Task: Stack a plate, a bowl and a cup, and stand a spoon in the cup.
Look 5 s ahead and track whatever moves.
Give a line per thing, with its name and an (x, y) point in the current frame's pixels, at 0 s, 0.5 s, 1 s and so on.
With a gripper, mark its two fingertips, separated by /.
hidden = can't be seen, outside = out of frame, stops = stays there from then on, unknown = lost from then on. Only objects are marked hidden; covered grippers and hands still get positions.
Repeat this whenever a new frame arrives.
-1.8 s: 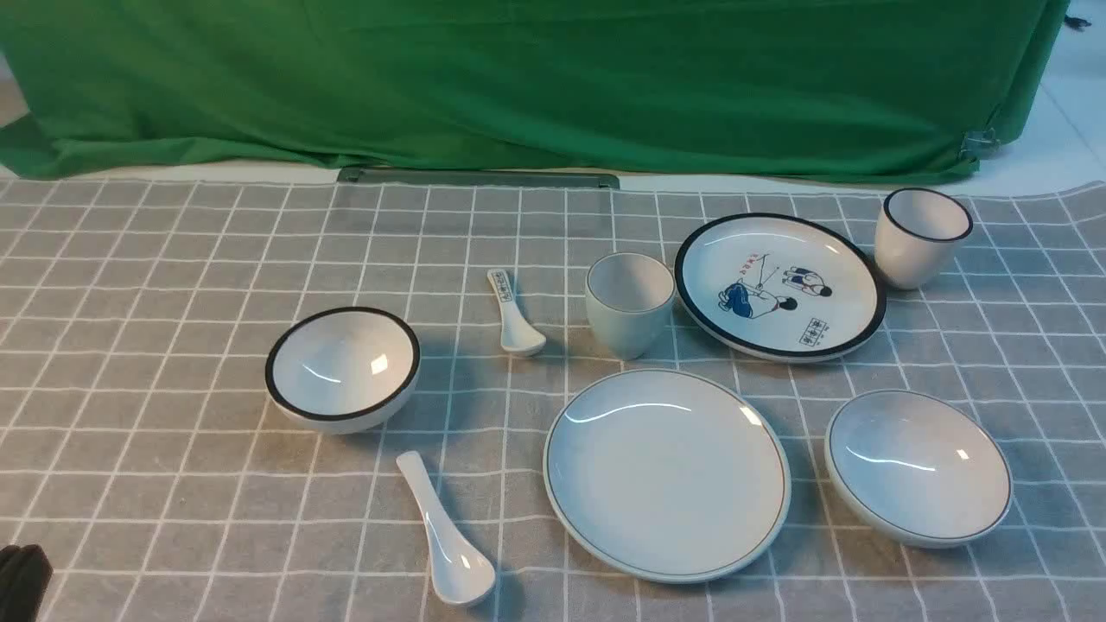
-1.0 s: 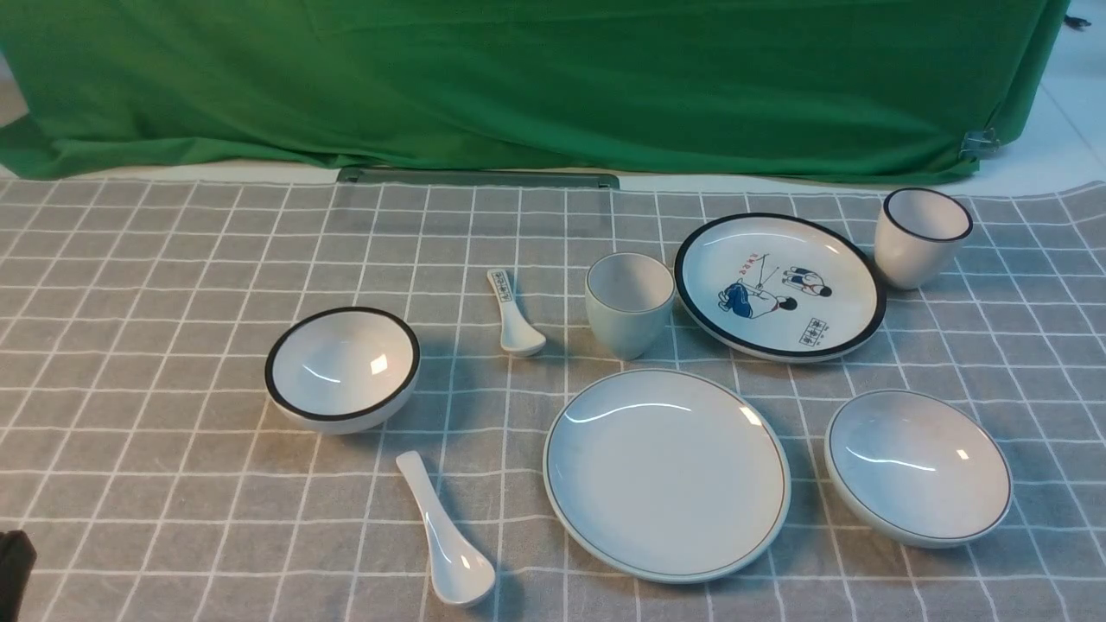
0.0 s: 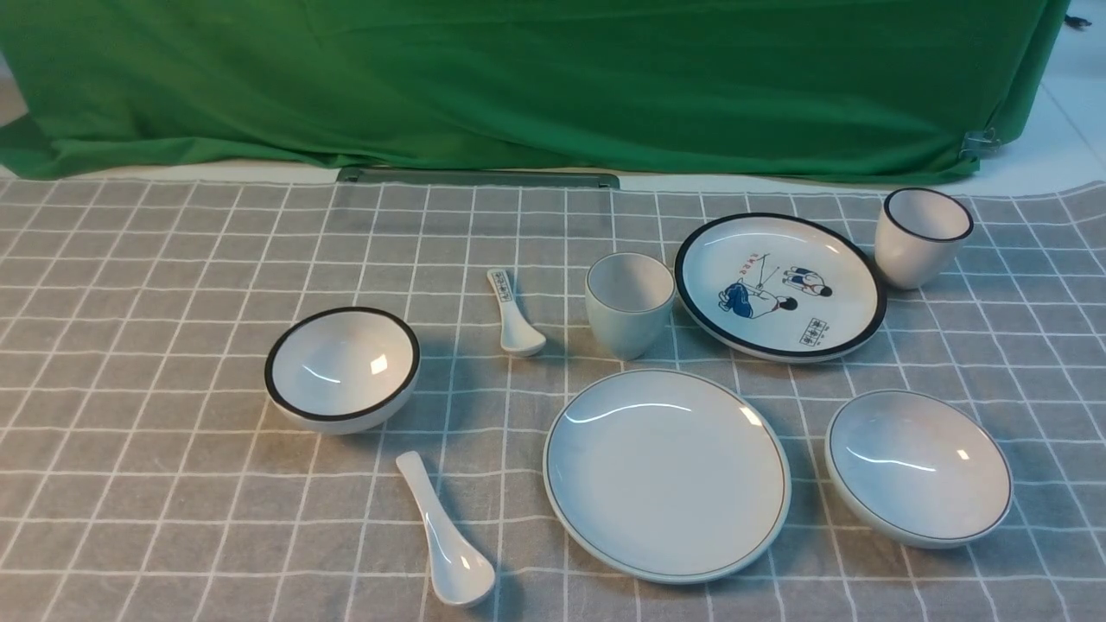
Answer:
pale bowl with thin rim: (918, 468) (918, 468) (918, 468) (922, 468) (823, 456) (683, 441) (662, 449) stops
pale cup with thin rim: (629, 304) (629, 304) (629, 304) (629, 304) (629, 304) (629, 304) (629, 304) (629, 304) (629, 304) (630, 305) (685, 233)
robot's left gripper: outside outside (201, 456)/(204, 456) (259, 484)/(262, 485) (257, 483)/(260, 484) (260, 470)/(263, 471) stops
robot's right gripper: outside outside (1092, 443)/(1095, 442) (955, 430)/(1034, 436) (978, 413)/(988, 413) (731, 400)/(739, 399) (710, 413)/(722, 411) (672, 280)/(740, 273) (615, 215)/(675, 206) (629, 260)/(665, 255) (704, 171)/(714, 168)

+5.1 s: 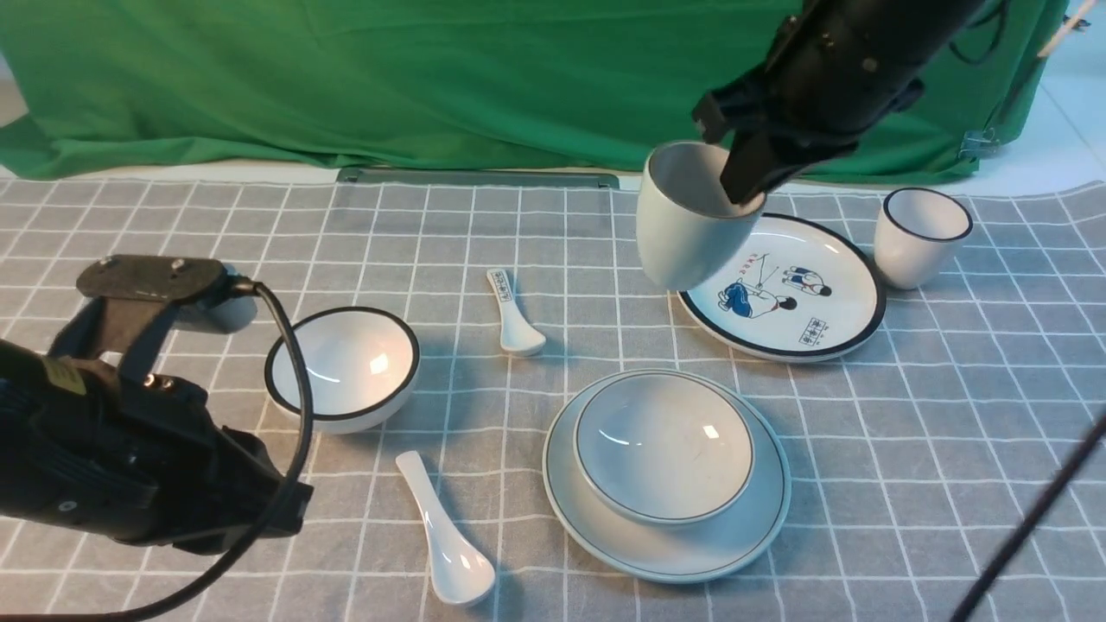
pale cup with thin rim: (698, 214) (672, 422) stops
large plain white spoon: (448, 534) (448, 534) (448, 534) (448, 534) (448, 534) (448, 534) (448, 534) (443, 527) (498, 461) (629, 338) (682, 304)
robot's left gripper: (264, 463)/(267, 464) (267, 453)/(270, 454) (267, 457)/(269, 458) (283, 423)/(286, 424) (344, 451)/(344, 451) (405, 415)/(432, 415) (389, 453)/(466, 441) (425, 448)/(441, 447) (492, 293)/(509, 294) (680, 141)/(699, 146) (750, 185)/(768, 195)
robot's right gripper: (718, 166)/(728, 164) (681, 361)/(691, 357) (661, 367)/(688, 356) (725, 287)/(791, 258) (1045, 268)/(1050, 267) outside outside outside outside outside outside

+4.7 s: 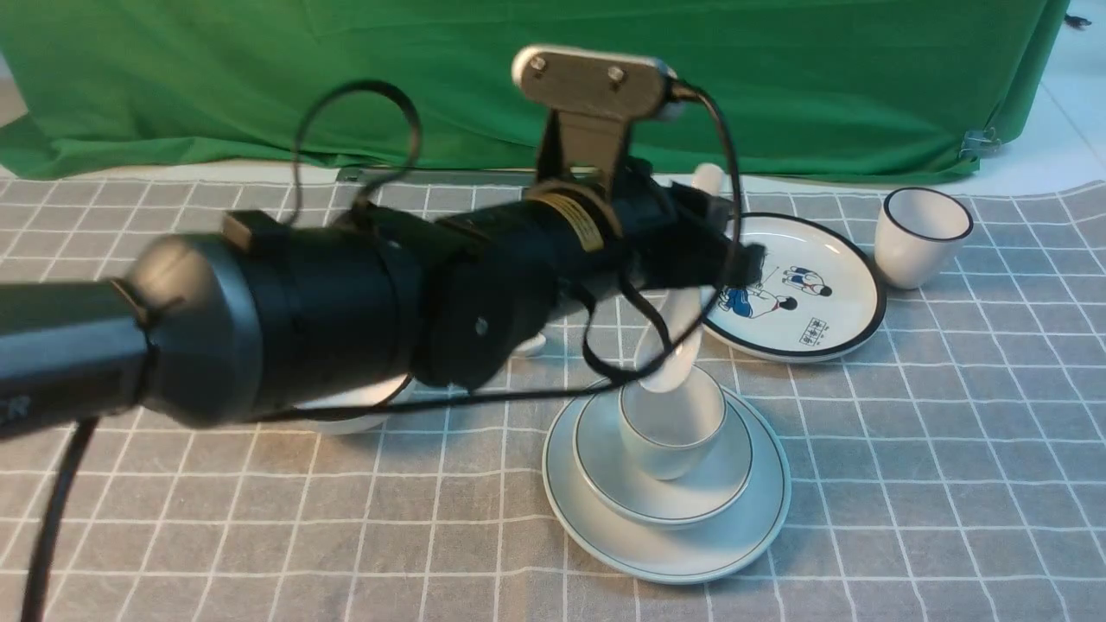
large plain white spoon: (681, 289) (682, 314) (684, 340) (686, 361) (689, 373) stops
robot's left gripper: (711, 167)/(729, 174) (737, 187)/(755, 198) (740, 238)/(757, 250) (729, 299)/(748, 314) (701, 294)/(750, 332) (476, 235)/(477, 236) (207, 449)/(207, 449) (158, 439)/(159, 440) (121, 439)/(123, 440) outside outside

